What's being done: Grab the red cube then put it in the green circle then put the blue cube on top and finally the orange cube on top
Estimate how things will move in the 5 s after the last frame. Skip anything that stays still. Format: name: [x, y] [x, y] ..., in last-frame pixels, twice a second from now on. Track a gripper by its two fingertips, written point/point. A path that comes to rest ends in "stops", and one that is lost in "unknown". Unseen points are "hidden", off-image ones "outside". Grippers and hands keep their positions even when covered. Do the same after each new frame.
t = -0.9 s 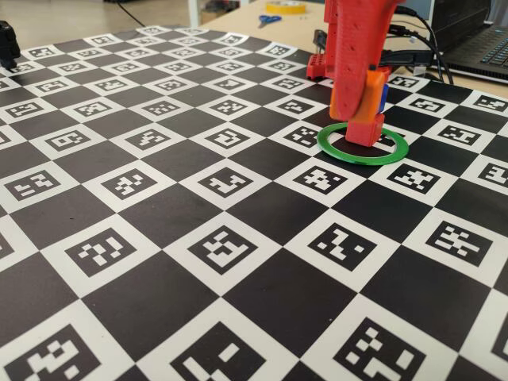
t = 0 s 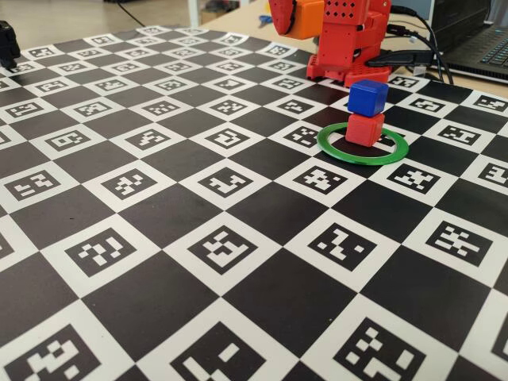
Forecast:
orange cube: [302, 19] [326, 22] [365, 33] [382, 52] [375, 58] [371, 64] [374, 67] stops
red robot gripper: [282, 34]/[309, 24] [308, 36]/[333, 27] [348, 48]/[369, 37] [366, 68]/[385, 56] [358, 73]/[379, 62] [355, 78]/[376, 67] [357, 82]/[378, 70] [357, 85]/[378, 72] [359, 84]/[381, 72] [353, 86]/[382, 72] [341, 83]/[380, 67]

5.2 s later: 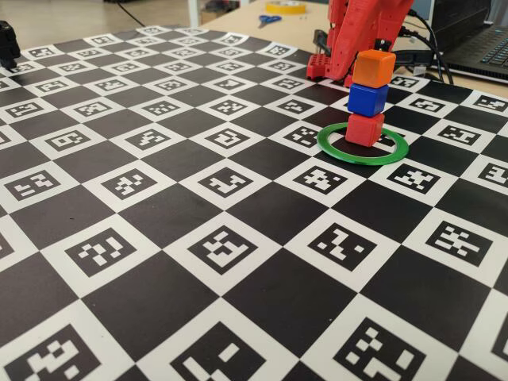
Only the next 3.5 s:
red robot gripper: [337, 80]/[378, 64] [343, 33]/[379, 29] outside outside outside [265, 76]/[260, 76] [274, 91]/[268, 91] [281, 95]/[275, 95]

